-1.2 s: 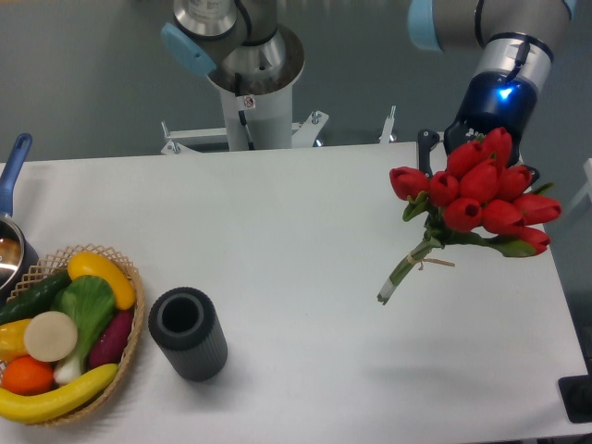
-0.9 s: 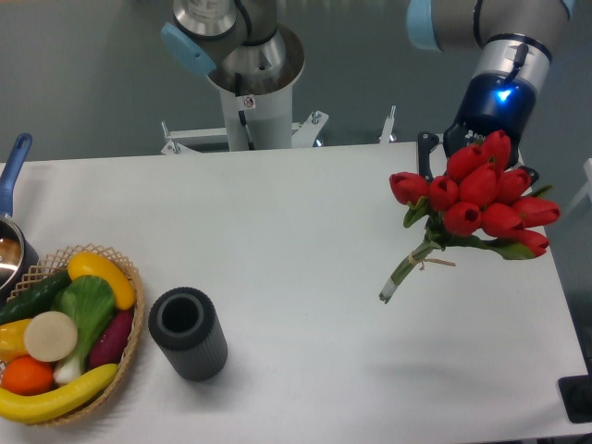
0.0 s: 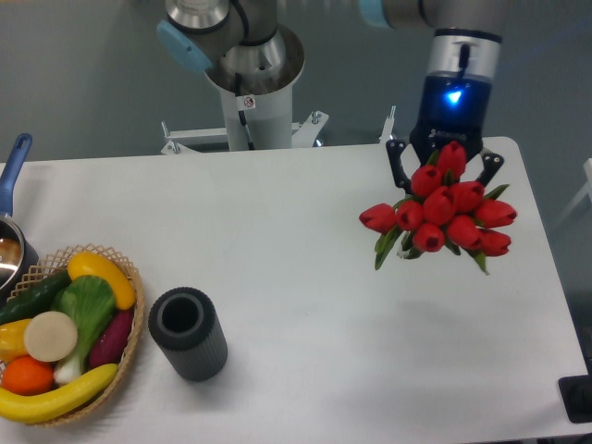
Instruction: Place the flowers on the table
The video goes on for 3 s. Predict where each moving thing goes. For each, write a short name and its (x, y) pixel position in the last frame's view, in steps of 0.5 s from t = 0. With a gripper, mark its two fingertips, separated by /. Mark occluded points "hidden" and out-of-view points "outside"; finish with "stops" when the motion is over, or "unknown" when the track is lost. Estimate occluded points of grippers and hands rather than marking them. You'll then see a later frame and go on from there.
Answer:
red tulip bouquet: (438, 213) (401, 237) (360, 269) (351, 290) (350, 302) stops
gripper: (441, 228)/(410, 223) (419, 232)/(394, 228) (390, 257)/(369, 248) (376, 276)/(359, 264) (378, 295)/(345, 268) (415, 272)/(368, 252) (481, 233)/(422, 219)

